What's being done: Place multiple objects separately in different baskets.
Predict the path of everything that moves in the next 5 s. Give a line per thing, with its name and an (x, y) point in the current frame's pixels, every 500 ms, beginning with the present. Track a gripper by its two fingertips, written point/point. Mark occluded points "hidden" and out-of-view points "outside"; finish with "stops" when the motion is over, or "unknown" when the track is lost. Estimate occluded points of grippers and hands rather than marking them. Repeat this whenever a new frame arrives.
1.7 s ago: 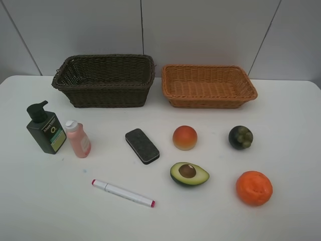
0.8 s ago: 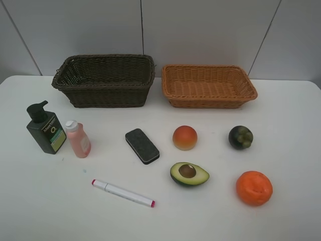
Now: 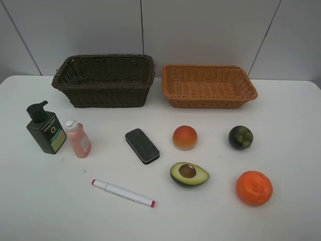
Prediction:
orange tangerine: (254, 188) (254, 188) (254, 188) (254, 188) (253, 189) (249, 190) (249, 191) (251, 191) (252, 191) (252, 179) (249, 126)
black robot gripper: outside outside outside (264, 155)/(304, 157) (244, 178)/(281, 180) (238, 187)/(275, 190) (235, 192)/(272, 195) (234, 193)/(271, 196) (234, 194)/(271, 196) (234, 181)/(270, 183) (232, 130)/(266, 129)

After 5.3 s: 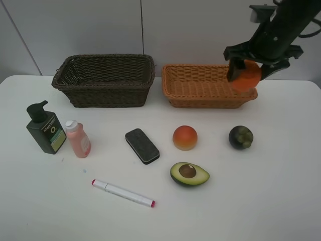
orange tangerine: (246, 76) (231, 79) (229, 82) stops
dark mangosteen: (241, 138) (241, 138) (241, 138) (241, 138) (241, 138) (241, 138) (241, 138) (241, 138) (241, 137) (244, 121) (249, 75)
black robot gripper: (230, 81)/(261, 79) (218, 83)/(243, 83) (217, 86)/(242, 85) (218, 84)/(244, 82) (222, 90)/(249, 88) (225, 112)/(255, 112) (229, 134)/(260, 137) (227, 142)/(256, 144) (225, 144)/(252, 146) (228, 129)/(254, 131) (233, 84)/(260, 84)

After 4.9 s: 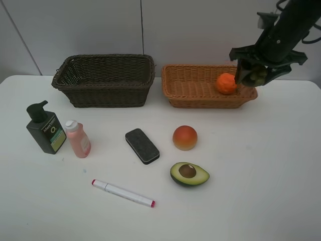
dark mangosteen: (254, 74) (235, 78) (217, 82) (209, 83) (201, 83) (192, 81) stops
black robot gripper: (237, 83)/(265, 84) (221, 85)/(246, 86) (205, 87)/(226, 89) (204, 87)/(228, 88) (205, 85)/(230, 86) (210, 81)/(236, 81) (197, 87)/(225, 85) (183, 117)/(212, 113) (177, 133)/(206, 129) (173, 141)/(200, 136) (169, 145)/(196, 141)

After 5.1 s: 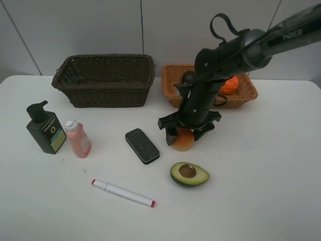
red-yellow peach: (183, 139) (182, 139) (184, 134) (201, 84) (209, 68) (209, 77) (209, 85) (211, 91) (212, 91) hidden (212, 91)
black robot gripper: (169, 145)/(196, 140) (171, 144)/(194, 140) (173, 139)/(197, 134) (190, 89)/(214, 85) (197, 71)/(221, 68) (195, 79)/(221, 75) (194, 86)/(221, 83) (201, 64)/(232, 61) (182, 78)/(214, 67) (204, 158)/(224, 134) (213, 189)/(223, 165)

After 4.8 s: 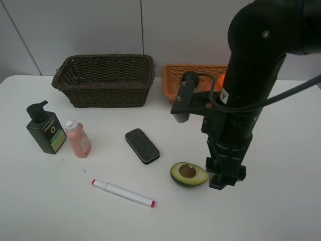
avocado half: (189, 174) (189, 174) (189, 174) (189, 174) (189, 174) (189, 177) (188, 167) (195, 95) (205, 66) (206, 71) (198, 82)
black robot gripper: (217, 188)/(228, 165) (207, 191)/(214, 167) (198, 194)/(202, 168) (194, 197)/(198, 170) (193, 200)/(197, 172) (193, 200)/(196, 175) (194, 190)/(197, 166) (190, 112)/(204, 96) (195, 70)/(212, 64) (195, 70)/(213, 67) (195, 73)/(214, 68)

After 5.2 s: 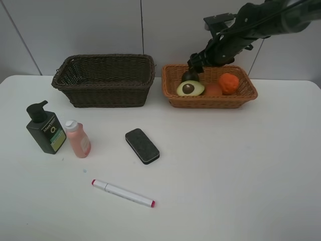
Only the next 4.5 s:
black robot gripper: (196, 72)/(217, 65) (198, 63)/(222, 55) (232, 44)/(263, 33) outside outside outside outside outside outside outside

